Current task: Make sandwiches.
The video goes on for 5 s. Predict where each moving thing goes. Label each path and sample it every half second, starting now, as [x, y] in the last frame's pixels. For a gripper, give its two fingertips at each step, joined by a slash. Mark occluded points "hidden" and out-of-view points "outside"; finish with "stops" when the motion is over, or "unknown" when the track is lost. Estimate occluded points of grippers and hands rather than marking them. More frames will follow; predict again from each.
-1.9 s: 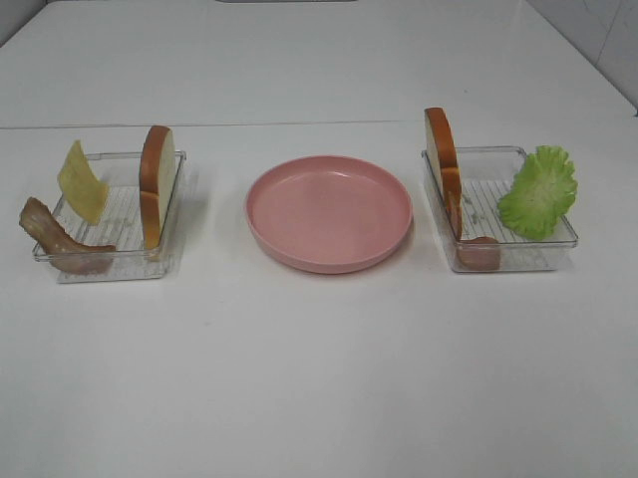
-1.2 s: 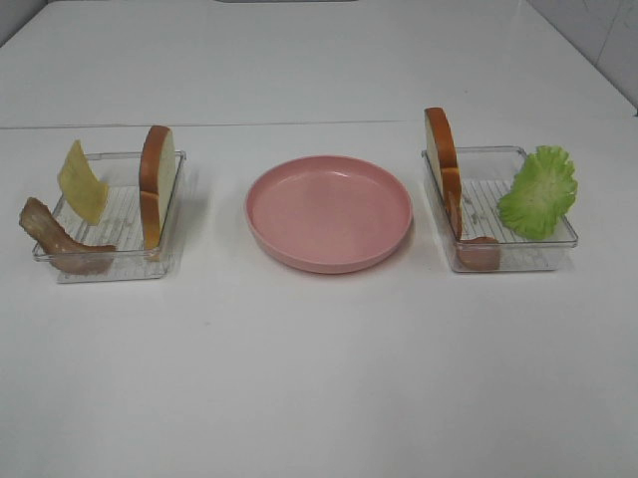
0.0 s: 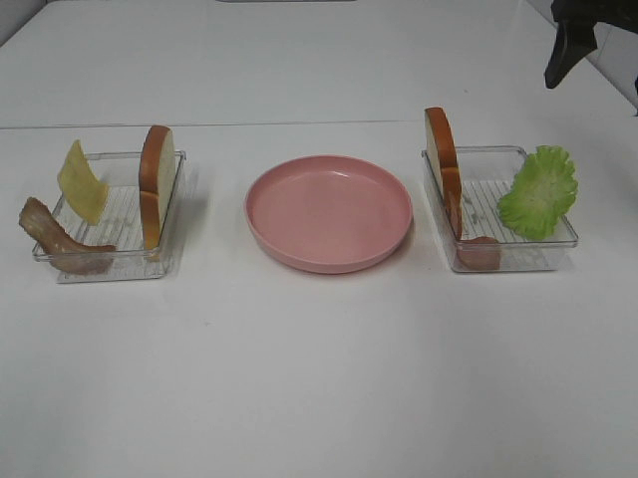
white bread slice: [444, 172] [444, 172] [444, 172] [444, 172] [446, 173] [451, 174] [457, 175] [459, 147] [466, 86] [341, 92] [307, 172]
right gripper: [549, 88]/[636, 116] [471, 70]/[548, 96] [406, 91]/[478, 110] [413, 131]/[486, 135] [422, 157]/[487, 151] [434, 161]/[478, 153] [447, 164]/[469, 155] [451, 135]/[476, 125] [460, 70]/[490, 58] [341, 74]/[375, 79] [307, 155]/[339, 159]

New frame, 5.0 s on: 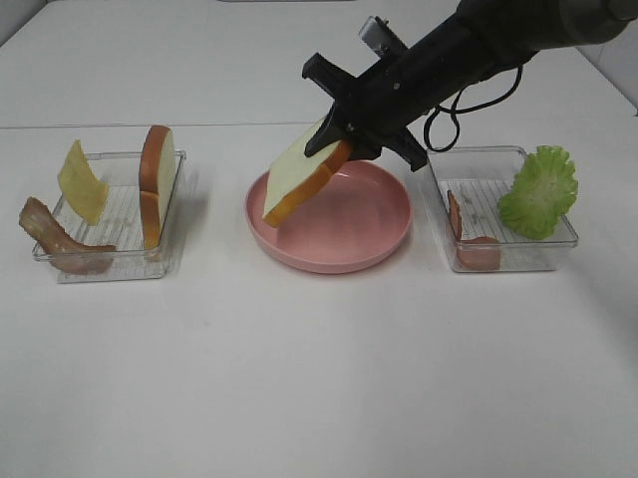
white bread slice: [307, 172] [310, 185] [315, 194] [323, 199] [329, 205] [333, 209] stops
right gripper: [307, 155]/[339, 159] [312, 168]/[342, 173] [308, 174]/[350, 190] [317, 155]/[381, 180] [368, 113]/[436, 123] [423, 76]/[496, 78] [519, 89]/[597, 95] [546, 127]/[622, 135] [532, 162]/[605, 168] [533, 183]/[587, 185] [548, 185]/[576, 179]

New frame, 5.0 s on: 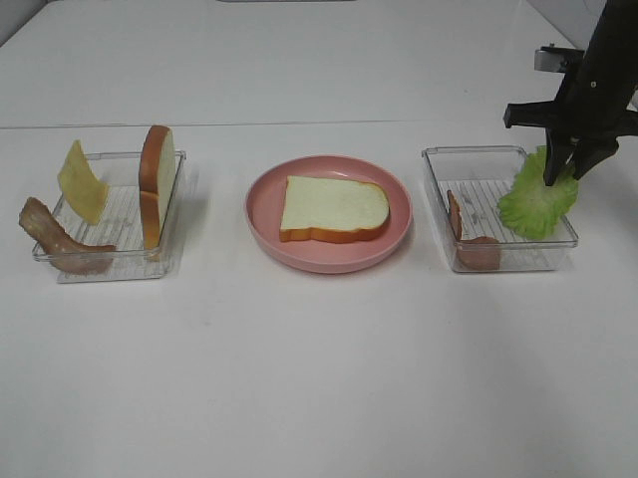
green lettuce leaf: [539, 193] [537, 190] [547, 102] [448, 128] [349, 154] [304, 178] [314, 193] [329, 202] [333, 205] stops
right gripper: [548, 185]/[576, 179] [553, 182]/[568, 174] [552, 88]/[570, 82] [451, 115]/[468, 110] [350, 142]/[365, 139] [306, 165]/[320, 163] [325, 184]/[340, 180] [323, 188]/[370, 193] [307, 169]/[379, 182] [348, 143]/[430, 146] [403, 117]/[494, 109]

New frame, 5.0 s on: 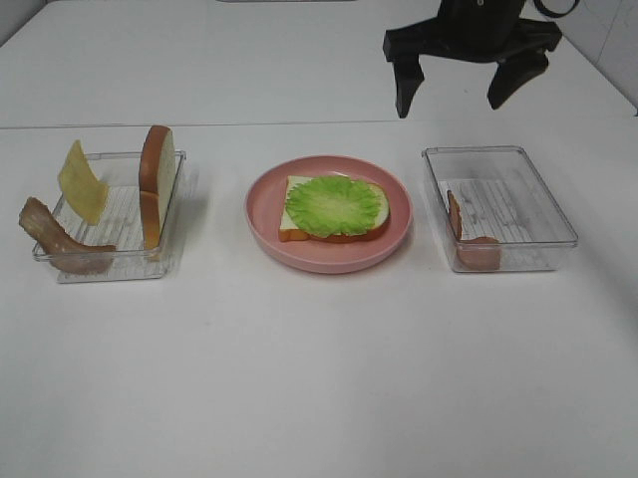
bacon strip: [469, 240] [469, 240] [469, 240] [469, 240] [469, 240] [471, 240] [444, 214] [309, 94] [278, 139] [291, 173] [318, 183]
right gripper: [403, 117]/[494, 109] [416, 181]/[509, 170] [428, 221]/[511, 211] [436, 226]/[496, 218] [442, 225]/[490, 218] [460, 222]/[469, 218] [433, 191]/[444, 187] [327, 63]/[341, 60] [287, 114]/[300, 115] [301, 154]/[313, 154] [344, 169]/[355, 167]

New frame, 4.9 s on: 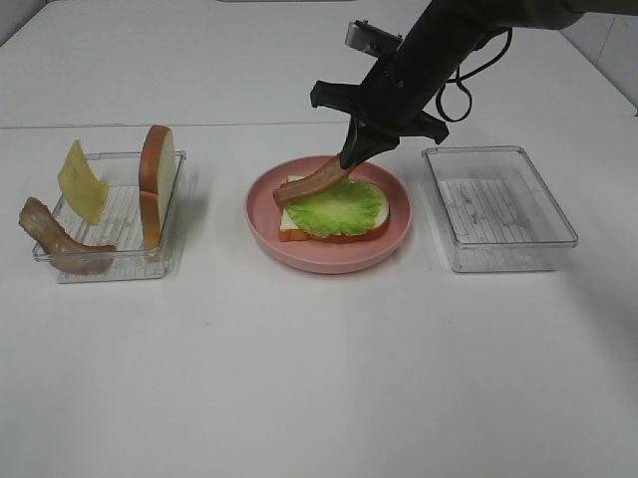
bacon strip: [315, 181] [328, 192] stops
right gripper: [343, 168]/[352, 166] [347, 170]/[368, 172] [351, 181]/[413, 179] [417, 160]/[500, 160] [512, 129]/[603, 132] outside outside outside outside outside outside

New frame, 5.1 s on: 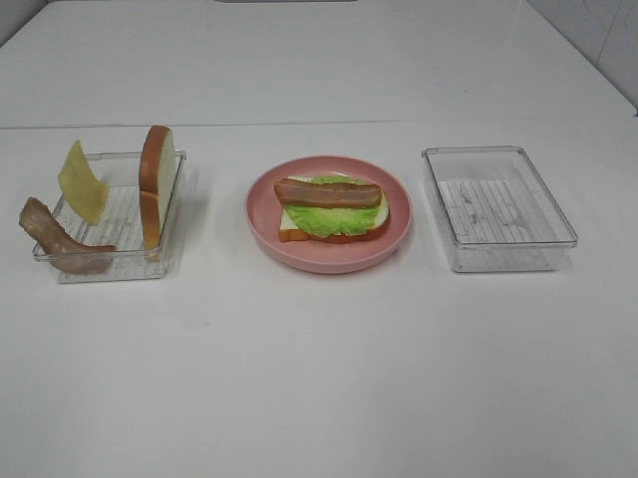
bacon strip: [63, 243] [63, 243] [63, 243] [63, 243] [63, 243] [63, 243] [63, 243] [61, 238] [60, 184] [64, 70] [144, 3]
left gripper: outside outside outside [0, 200]/[7, 198] [1, 212]/[35, 211] [3, 224]/[63, 224] [16, 229]/[61, 230] [27, 222]/[42, 223] [22, 211]/[32, 212] outside outside

